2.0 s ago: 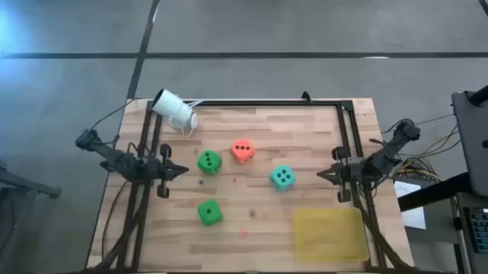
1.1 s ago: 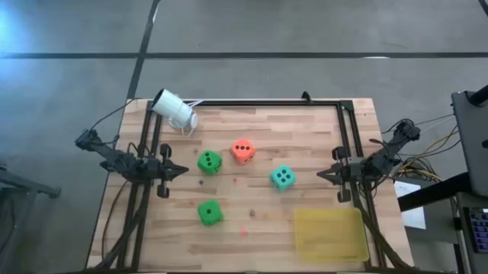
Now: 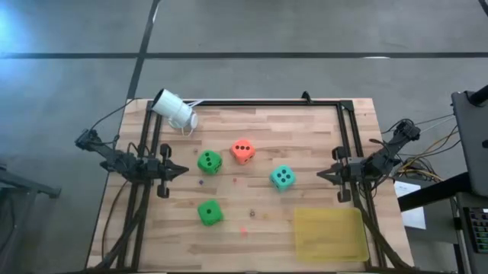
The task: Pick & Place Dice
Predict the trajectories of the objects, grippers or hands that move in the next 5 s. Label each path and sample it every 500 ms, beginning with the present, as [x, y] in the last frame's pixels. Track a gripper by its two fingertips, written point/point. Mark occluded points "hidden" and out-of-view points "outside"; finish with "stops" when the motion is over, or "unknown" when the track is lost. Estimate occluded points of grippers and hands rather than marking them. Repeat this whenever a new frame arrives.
robot's right gripper: [316, 175]/[316, 175] [324, 167]/[324, 167] [332, 162]/[332, 162] [329, 162]/[329, 162] [318, 174]/[318, 174] [319, 182]/[319, 182] [308, 176]/[308, 176] [297, 159]/[297, 159] [289, 160]/[289, 160] [286, 165]/[289, 157] [283, 175]/[292, 157]

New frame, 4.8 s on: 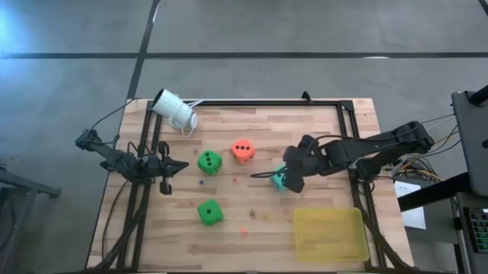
robot's right gripper: [284, 172]/[291, 156] [279, 178]/[290, 160] [280, 185]/[289, 168] [280, 186]/[289, 170] [279, 184]/[289, 168] [279, 185]/[289, 169] [279, 184]/[289, 169] [280, 183]/[290, 168] [279, 185]/[289, 169] stops

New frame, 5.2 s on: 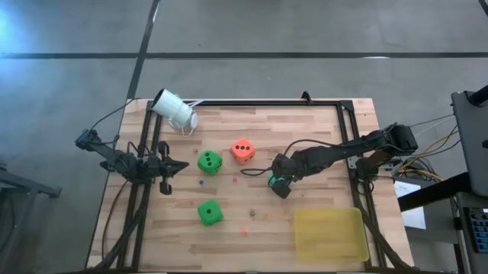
large teal die: [280, 178] [280, 178] [279, 178] [278, 179] [278, 179] [301, 179] [318, 184] [327, 198] [336, 212] [341, 220] [343, 219]
robot's left gripper: [189, 164]/[189, 165] [189, 164]/[189, 165] [189, 164]/[189, 165] [189, 164]/[189, 165] [189, 164]/[189, 165] [189, 164]/[189, 165] [189, 164]/[189, 165] [189, 168]/[189, 168] [188, 179]/[188, 180] stops
robot's right gripper: [276, 186]/[286, 171] [277, 185]/[285, 174] [277, 185]/[284, 173] [278, 185]/[283, 173] [277, 183]/[282, 172] [295, 179]/[299, 165] [324, 195]/[330, 182] [328, 212]/[337, 201] [333, 219]/[344, 211] [340, 221]/[353, 216] [340, 223]/[354, 218]

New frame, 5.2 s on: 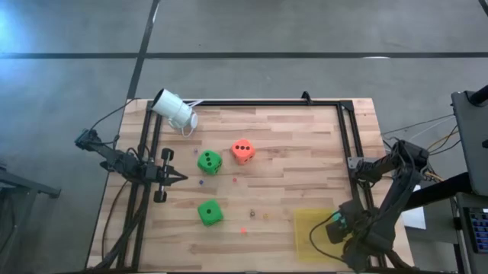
robot's right gripper: [341, 223]/[355, 218] [341, 224]/[355, 219] [342, 225]/[357, 220] [342, 225]/[357, 220] [342, 221]/[357, 216] [340, 220]/[357, 214] [338, 220]/[358, 213] [335, 218]/[356, 211] [318, 213]/[337, 202] [306, 206]/[323, 193] [300, 203]/[316, 187]

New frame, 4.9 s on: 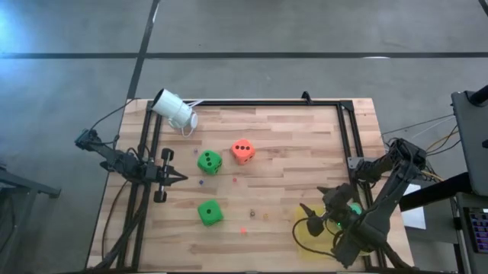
large red die: [242, 151] [242, 151] [242, 151] [242, 151] [242, 151] [242, 151] [248, 153] [258, 154] [268, 156] [273, 156] [273, 156]
robot's left gripper: [188, 179]/[188, 179] [185, 171]/[185, 172] [196, 160]/[196, 161] [208, 157]/[208, 157] [217, 150]/[217, 150] [228, 144]/[228, 144] [233, 148]/[234, 148] [244, 157]/[244, 158] [256, 159]/[256, 159] [259, 157]/[259, 157] [236, 160]/[236, 160]

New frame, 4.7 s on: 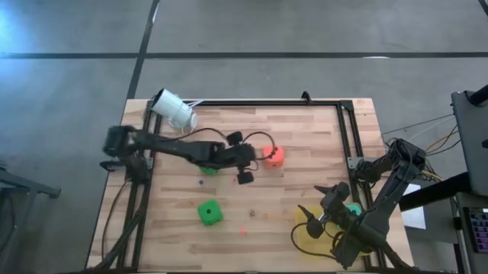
robot's left gripper: [253, 156]/[253, 156] [225, 163]/[225, 163] [212, 165]/[212, 165] stops
robot's right gripper: [299, 204]/[314, 186] [299, 205]/[314, 186] [298, 203]/[313, 185] [296, 199]/[311, 181] [285, 164]/[304, 154] [279, 156]/[299, 150] [271, 151]/[291, 146] [265, 152]/[284, 148] [266, 153]/[284, 150] [265, 152]/[283, 150] [261, 157]/[279, 154]

